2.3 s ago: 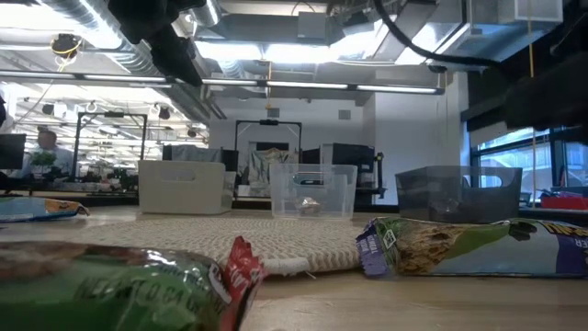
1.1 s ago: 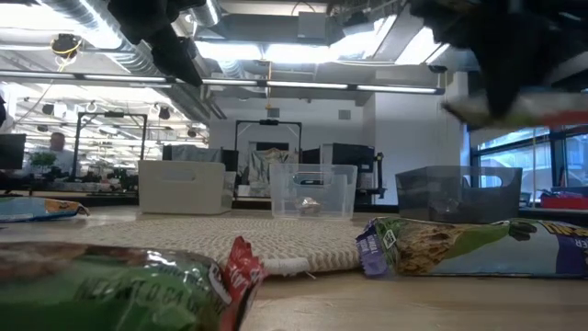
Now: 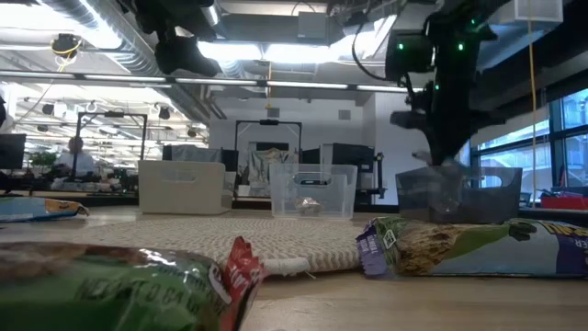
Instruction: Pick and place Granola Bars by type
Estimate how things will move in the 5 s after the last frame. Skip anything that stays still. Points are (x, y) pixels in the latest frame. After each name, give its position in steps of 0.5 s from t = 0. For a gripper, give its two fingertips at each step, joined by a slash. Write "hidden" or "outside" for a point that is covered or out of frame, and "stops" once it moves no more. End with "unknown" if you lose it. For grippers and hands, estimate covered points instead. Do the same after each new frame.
red and green granola bar: (443, 171) (441, 184) (441, 208) stops
blue and orange granola bar: (35, 209) (35, 209) (35, 209) (35, 209) (35, 209) (35, 209) (39, 210) (43, 211) (124, 152) (226, 113) (286, 128)
robot's left gripper: (214, 74)/(211, 41) (214, 74)/(212, 42) (203, 91)/(203, 69) (91, 138)/(105, 135) (47, 170)/(67, 180) (15, 209)/(42, 222) (27, 222)/(43, 227) (37, 222)/(44, 225) (128, 163)/(135, 161) (253, 96)/(258, 90) (302, 122)/(307, 118)
robot's right gripper: (437, 168)/(443, 168) (430, 176)/(441, 175) (411, 135)/(424, 137) (404, 110)/(416, 115) stops

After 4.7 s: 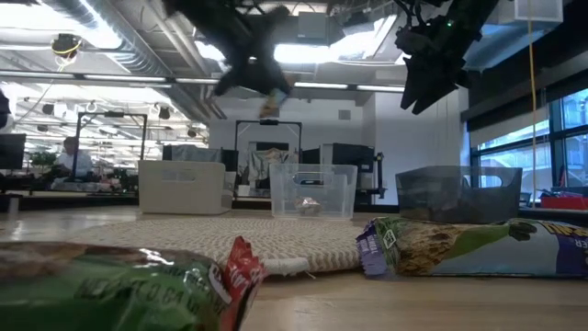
blue and orange granola bar: (274, 99) (296, 154) (307, 165) (326, 199) (332, 206) stops
robot's left gripper: (283, 97)/(288, 92) (306, 151)/(311, 149) (312, 166)/(317, 163) (312, 143)/(321, 134) (229, 62)/(234, 46) (93, 88)/(88, 61) outside outside outside outside outside
robot's right gripper: (403, 109)/(414, 115) (405, 110)/(415, 115) (405, 110)/(416, 115) (405, 110)/(416, 115) (405, 110)/(416, 115) (405, 110)/(416, 115) (404, 110)/(415, 115) (404, 110)/(415, 115) (404, 110)/(415, 115) (403, 109)/(414, 115) (362, 54)/(366, 69)

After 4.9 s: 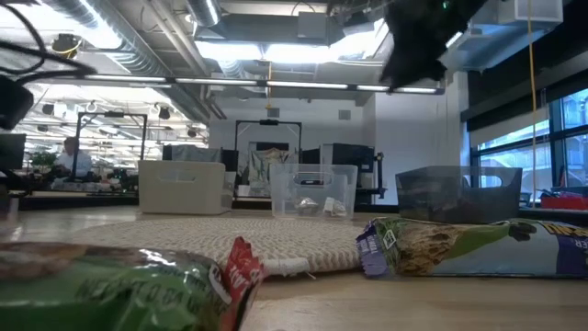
blue and red granola bar: hidden (156, 94) (199, 59) (243, 23) (260, 11) (260, 13) (261, 15) (274, 15) (353, 77) (426, 138) (436, 165)
robot's left gripper: outside (144, 124)/(144, 118) (257, 17)/(257, 7) (270, 5)/outside (270, 9)/(270, 0) (270, 10)/(270, 1) (270, 11)/(270, 2) (264, 42)/(266, 19) (246, 78)/(247, 57) (213, 108)/(210, 81) (123, 132)/(112, 111)
robot's right gripper: (380, 85)/(387, 95) outside/(332, 15) outside/(312, 10) outside outside outside/(257, 9) outside outside (338, 75)/(343, 81) (415, 142)/(422, 144) (423, 168)/(431, 168)

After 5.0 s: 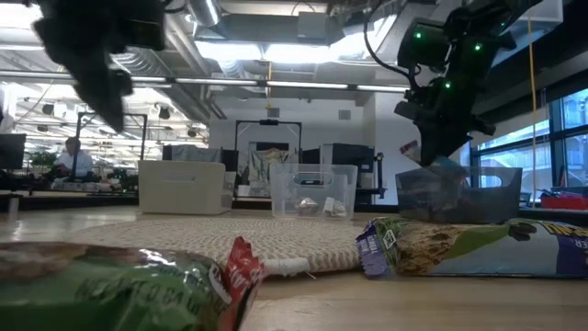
blue and red granola bar: (436, 165) (437, 165) (439, 201) stops
blue and orange granola bar: hidden hidden hidden hidden hidden hidden hidden hidden (197, 112) (269, 86) (301, 114)
robot's left gripper: (123, 132)/(112, 111) (25, 139)/(7, 116) outside outside outside outside outside (8, 181)/(3, 178) (200, 117)/(200, 115) (271, 103)/(275, 100) (310, 98)/(315, 92)
robot's right gripper: (423, 168)/(431, 168) (426, 170)/(433, 170) (422, 170)/(438, 171) (421, 169)/(438, 170) (421, 169)/(438, 169) (421, 169)/(437, 169) (416, 166)/(431, 166) (364, 122)/(374, 131) (327, 31)/(327, 55) (325, 34)/(327, 55) (367, 39)/(371, 58)

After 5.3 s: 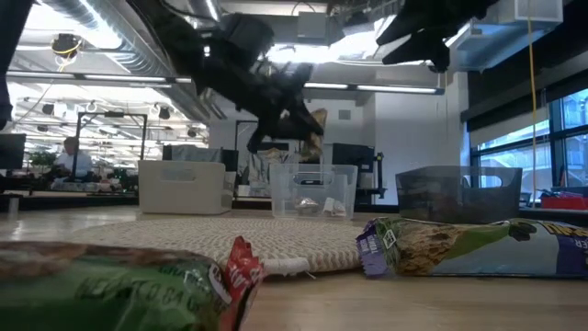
blue and orange granola bar: (312, 140) (310, 161) (311, 170) (313, 197) (313, 203) stops
green granola bar with red end: (115, 290) (115, 290) (115, 290) (115, 290) (115, 290) (115, 290) (115, 290) (115, 290) (115, 290) (112, 274) (103, 237)
robot's left gripper: (319, 136)/(323, 131) (315, 160)/(320, 156) (315, 161)/(322, 155) (325, 111)/(335, 94) (302, 14)/outside outside outside (44, 106)/outside outside outside outside
robot's right gripper: (378, 46)/(384, 64) (385, 66)/(391, 81) (389, 70)/(395, 85) (393, 75)/(398, 88) (393, 74)/(397, 87) (390, 86)/(395, 99) (388, 95)/(393, 108) (391, 114)/(395, 125) stops

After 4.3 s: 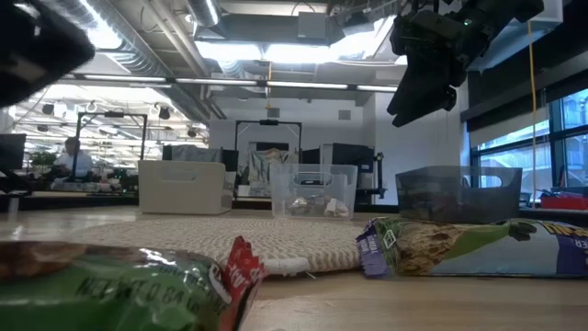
green granola bar with red end: (115, 290) (107, 252) (99, 214) (94, 191) hidden hidden hidden hidden hidden (345, 18) (407, 53)
robot's left gripper: outside outside outside (61, 75)/(31, 62) (218, 4)/outside outside outside outside outside (299, 19)/(297, 7) (272, 53)/(270, 42)
robot's right gripper: (390, 114)/(395, 126) (391, 114)/(396, 126) (392, 115)/(397, 127) (391, 110)/(394, 123) outside/(345, 18) outside outside outside outside outside (396, 56)/(401, 58)

